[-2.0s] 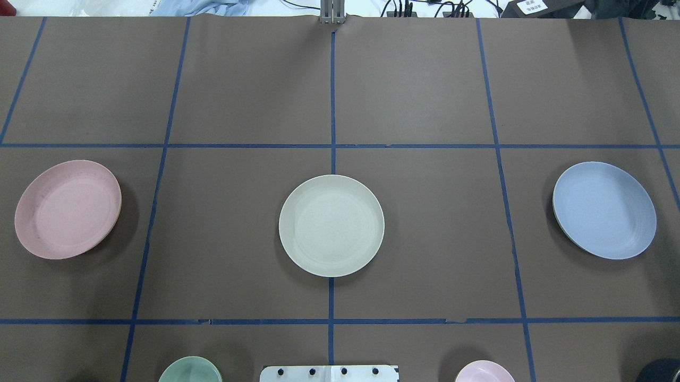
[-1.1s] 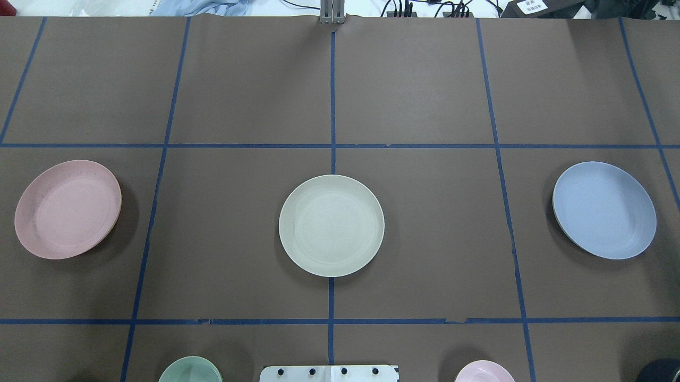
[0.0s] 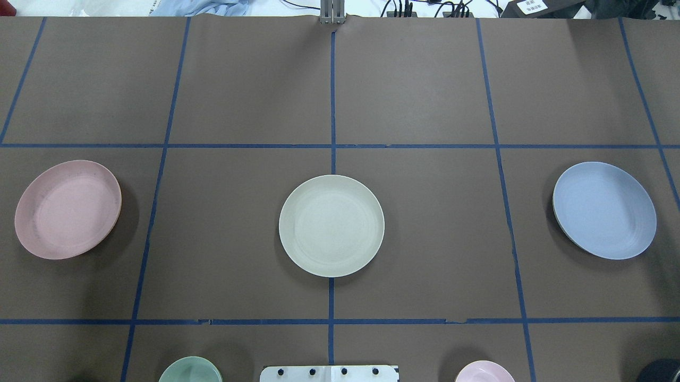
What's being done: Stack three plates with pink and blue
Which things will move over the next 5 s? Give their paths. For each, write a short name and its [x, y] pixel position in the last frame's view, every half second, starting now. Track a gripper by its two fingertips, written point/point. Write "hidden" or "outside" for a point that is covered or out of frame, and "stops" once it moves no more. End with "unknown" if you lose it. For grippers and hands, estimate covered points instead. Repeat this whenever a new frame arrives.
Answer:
pink plate: [68, 209] [68, 209] [68, 209] [68, 209] [66, 209] [66, 209] [67, 210] [67, 210] [69, 212] [83, 215] [118, 195]
robot's left gripper: outside outside/[6, 189] outside/[25, 195] [7, 192]/[27, 197] [20, 195]/[20, 195] [17, 192]/[26, 194] [16, 193]/[27, 195] [21, 198]/[32, 200] [29, 203]/[35, 204] [39, 203]/[41, 204] [70, 187]/[71, 188]

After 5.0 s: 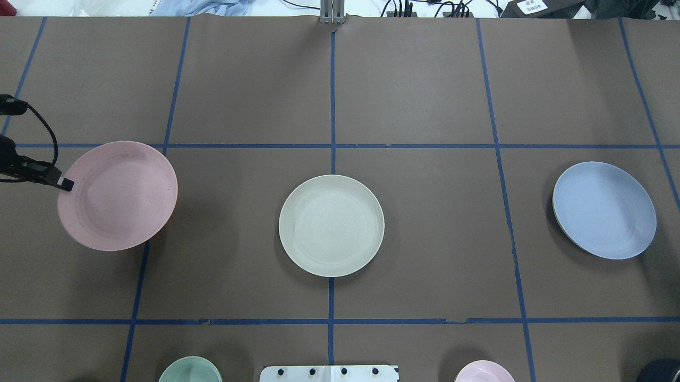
pink plate: [118, 195] [202, 195] [265, 210] [324, 227] [333, 227] stops
blue plate: [605, 210] [605, 210] [605, 210] [605, 210] [605, 210] [605, 210] [605, 210] [605, 210] [605, 210] [604, 211] [584, 209]
robot's left gripper: [70, 187]/[71, 188] [149, 191]/[150, 191] [242, 219]/[243, 218] [276, 227]/[278, 227] [280, 225]/[282, 225] [268, 217]/[293, 213] [250, 192]/[276, 185] [237, 179]/[264, 171] [236, 179]/[263, 171] stops
robot's right gripper: outside [677, 164]/outside [662, 169]/outside [659, 173]/outside [659, 174]/outside [660, 179]/outside [656, 193]/outside [644, 205]/[675, 202] [637, 211]/[667, 208] [638, 213]/[656, 211] [638, 209]/[641, 209]

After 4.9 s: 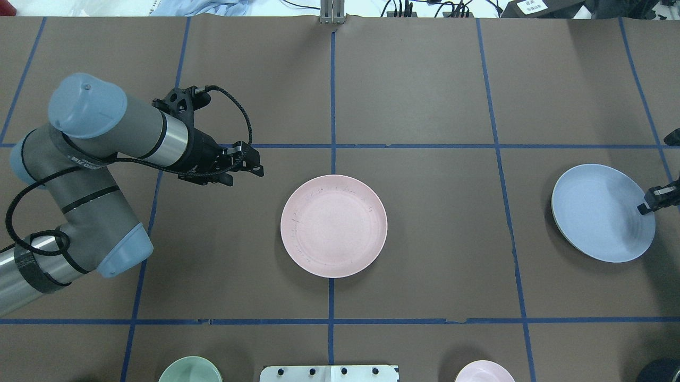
blue plate: [603, 213] [535, 197] [467, 181] [404, 169] [372, 188] [339, 207] [334, 215] [333, 221] stops
robot's left gripper: [231, 179]/[259, 171] [229, 180]/[257, 171] [211, 175]/[239, 171] [189, 169]/[216, 167] [186, 167]/[213, 166] [186, 168]/[213, 166] [186, 168]/[213, 166] [185, 168]/[212, 167] [163, 174]/[189, 174] [86, 173]/[112, 181] outside/[9, 174]
robot's right gripper: [640, 210]/[643, 210] [620, 195]/[623, 195] [563, 169]/[565, 169] [444, 183]/[446, 184] [390, 214]/[392, 215] [385, 223]/[387, 224] [382, 229]/[384, 230] [374, 224]/[386, 230] [401, 198]/[434, 217] [508, 168]/[544, 184] [627, 170]/[664, 175]

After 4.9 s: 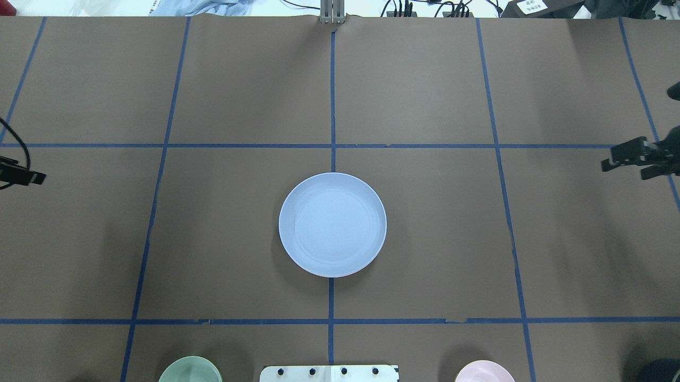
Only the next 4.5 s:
robot's left gripper: [16, 166]/[42, 179] outside outside outside outside outside outside outside outside outside
robot's right gripper: [600, 167]/[636, 175] outside outside outside outside outside outside outside stops

